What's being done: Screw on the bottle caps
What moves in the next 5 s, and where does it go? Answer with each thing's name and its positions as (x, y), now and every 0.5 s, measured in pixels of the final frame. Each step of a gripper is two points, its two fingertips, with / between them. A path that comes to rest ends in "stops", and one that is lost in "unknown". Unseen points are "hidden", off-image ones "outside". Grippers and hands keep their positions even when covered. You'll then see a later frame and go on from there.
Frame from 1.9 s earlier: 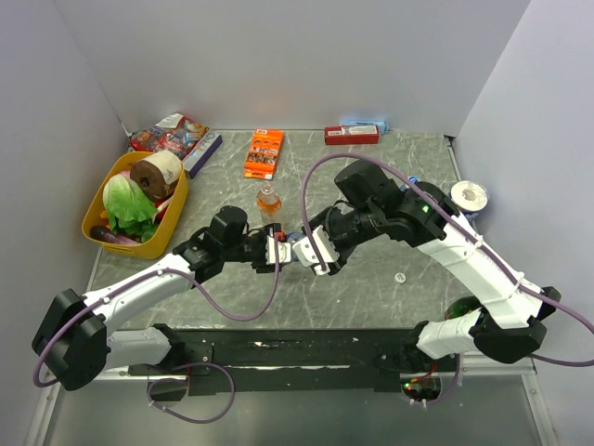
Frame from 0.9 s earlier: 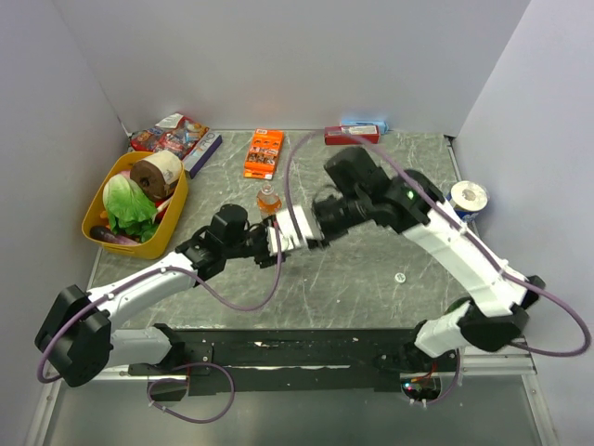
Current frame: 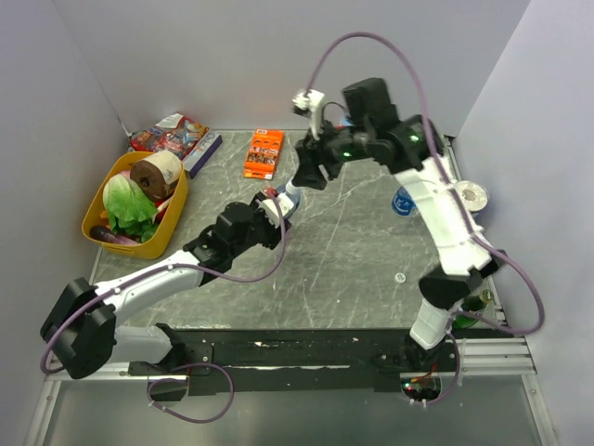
blue-label water bottle: (287, 203) (289, 244) (289, 241) (289, 241) (289, 240) (295, 219) (299, 211) (296, 234) (295, 236) (296, 228) (308, 196)
blue and white bottle cap: (293, 186) (308, 236) (305, 240) hidden hidden hidden hidden (316, 222) hidden hidden hidden
robot's left gripper: (273, 211)/(288, 226) (288, 242)/(287, 264) (289, 242)/(287, 264) (288, 240)/(286, 262) (289, 238)/(287, 259) (278, 209)/(292, 226) (281, 209)/(296, 224) (292, 234)/(292, 256) (294, 235)/(291, 257) (294, 229)/(294, 251) (293, 208)/(308, 223)
robot's right gripper: (294, 183)/(303, 166) (323, 256)/(314, 232) (314, 248)/(308, 237) (314, 246)/(307, 235) (313, 245)/(307, 235) (302, 196)/(306, 187) (302, 179)/(313, 168) (329, 257)/(321, 226) (319, 242)/(311, 226) (315, 235)/(310, 223) (310, 184)/(316, 175)

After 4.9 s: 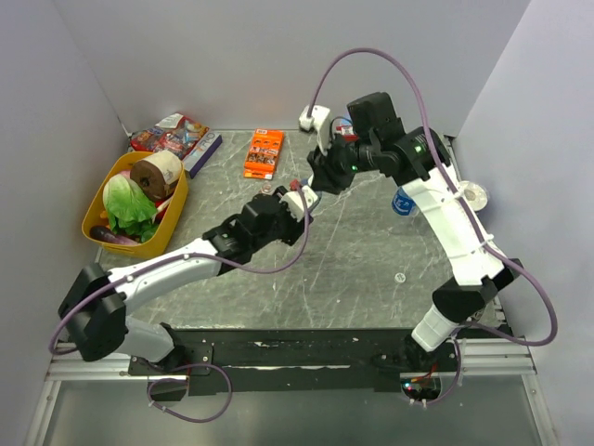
blue-label water bottle: (307, 196) (312, 194) (320, 189) (323, 183) (324, 180) stops
robot's left gripper: (290, 207)/(305, 222) (293, 209)/(317, 232) (257, 228)/(277, 253) (246, 224)/(267, 246) (245, 223)/(266, 245) (247, 224)/(267, 246) (242, 223)/(263, 246) (197, 211)/(226, 225) (199, 215)/(228, 229) (225, 221)/(245, 242) (258, 208)/(275, 234)
robot's right gripper: (311, 187)/(316, 178) (307, 180)/(314, 172) (322, 183)/(328, 175) (321, 173)/(327, 166) (321, 172)/(328, 164) (319, 173)/(332, 159) (314, 155)/(334, 136) (262, 196)/(272, 169) (258, 199)/(265, 183) (262, 189)/(265, 181) (261, 176)/(265, 168)

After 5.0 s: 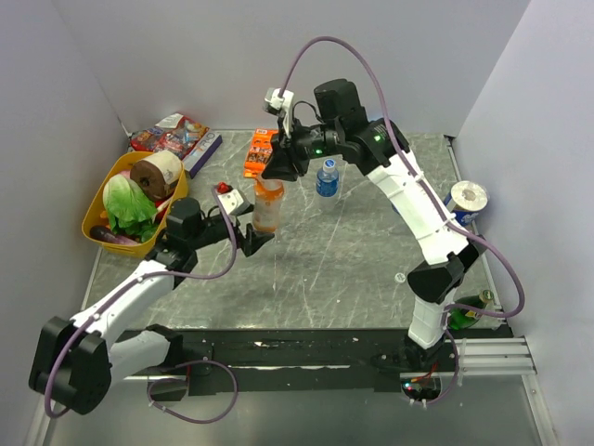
orange drink bottle: (267, 202) (269, 208) (270, 212) (271, 218) (272, 224) stops
robot's left gripper: (257, 208)/(273, 234) (275, 214)/(288, 241) (276, 218)/(286, 237) (274, 230)/(282, 249) (273, 236)/(280, 254) stops
robot's right gripper: (262, 175)/(265, 166) (262, 188)/(265, 179) (269, 192)/(274, 175) (378, 267)/(377, 248) (397, 277)/(391, 262) (406, 282)/(398, 266) (405, 285)/(398, 272) (403, 284)/(397, 273) (402, 284)/(396, 273) (399, 284)/(393, 274) (396, 281)/(394, 278)

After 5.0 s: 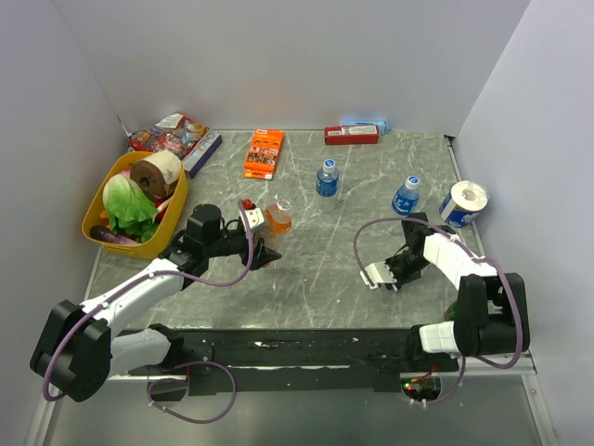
orange drink bottle: (277, 223) (277, 223) (277, 223) (267, 218) (251, 214) (245, 212) (244, 211) (243, 211) (244, 214) (239, 209) (225, 203)
white bottle cap: hidden hidden hidden (329, 243) (306, 295) (296, 325) (289, 329) stops
robot's left gripper: (274, 237)/(281, 255) (274, 237)/(281, 255) (274, 237)/(281, 255) (264, 230)/(273, 248) (245, 230)/(257, 246) (239, 226)/(252, 242) (239, 226)/(251, 242) (239, 227)/(252, 243) (240, 230)/(252, 245) (236, 226)/(250, 241) (226, 215)/(242, 228)
robot's right gripper: (396, 281)/(394, 278) (393, 280)/(392, 277) (390, 279)/(390, 279) (332, 247)/(332, 247) (303, 293)/(303, 293) (289, 320)/(289, 320) (287, 325)/(287, 325) (289, 331)/(289, 331) (285, 306)/(285, 306) (290, 305)/(289, 297) (294, 298)/(286, 289)

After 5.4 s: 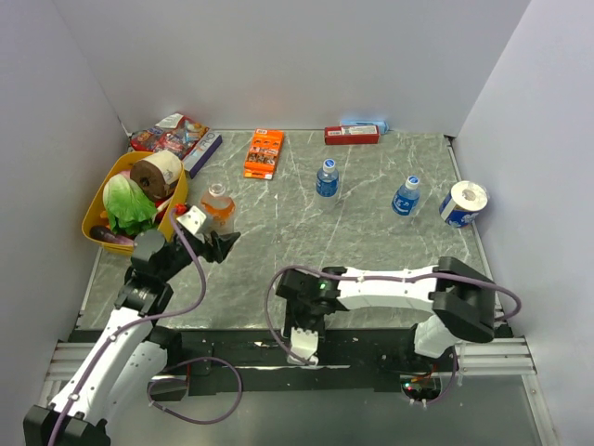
orange drink bottle: (218, 212) (214, 218) (213, 219) (214, 219) (216, 217) (218, 216) (215, 216) (215, 216) (238, 232) (259, 241) (273, 246)
robot's left gripper: (223, 218)/(239, 232) (219, 220)/(236, 234) (219, 221)/(236, 236) (220, 222)/(236, 236) (221, 223)/(237, 237) (221, 224)/(237, 238) (219, 225)/(235, 238) (218, 225)/(234, 239) (234, 235)/(245, 252) (269, 241)/(270, 262) (274, 247)/(274, 269)
robot's right gripper: (305, 318)/(289, 315) (302, 330)/(283, 329) (297, 334)/(280, 333) (292, 333)/(283, 332) (284, 287)/(280, 278) (284, 297)/(280, 285) (288, 298)/(280, 284) (286, 296)/(281, 287) (309, 276)/(305, 267) (310, 231)/(307, 219) (301, 236)/(296, 224)

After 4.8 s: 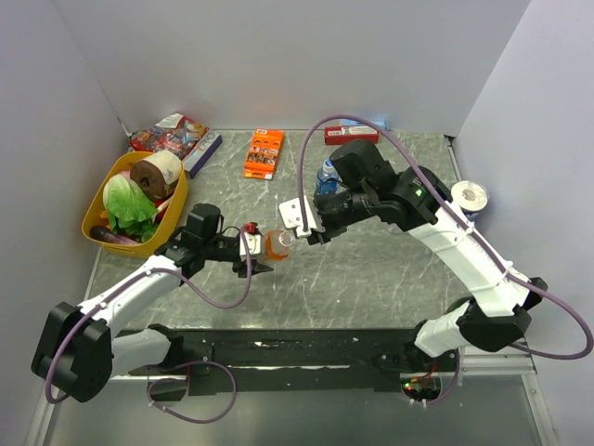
orange drink bottle: (273, 246) (275, 246) (275, 245) (274, 243) (273, 242) (274, 237) (277, 229) (278, 226) (279, 226) (281, 229) (290, 245)
robot's left gripper: (273, 248)/(273, 269) (276, 246)/(276, 267) (279, 242)/(279, 264) (278, 239)/(280, 261) (277, 238)/(280, 259) (277, 234)/(282, 255) (277, 227)/(287, 245) (275, 228)/(287, 243) (279, 222)/(291, 237) (286, 233)/(294, 251) (294, 245)/(294, 266)
robot's right gripper: (302, 234)/(297, 222) (298, 242)/(292, 231) (295, 244)/(289, 233) (293, 238)/(287, 227) (292, 236)/(287, 225) (288, 232)/(284, 221) (281, 219)/(282, 208) (278, 213)/(282, 203) (281, 222)/(286, 202) (312, 216)/(317, 192) (311, 242)/(296, 217)

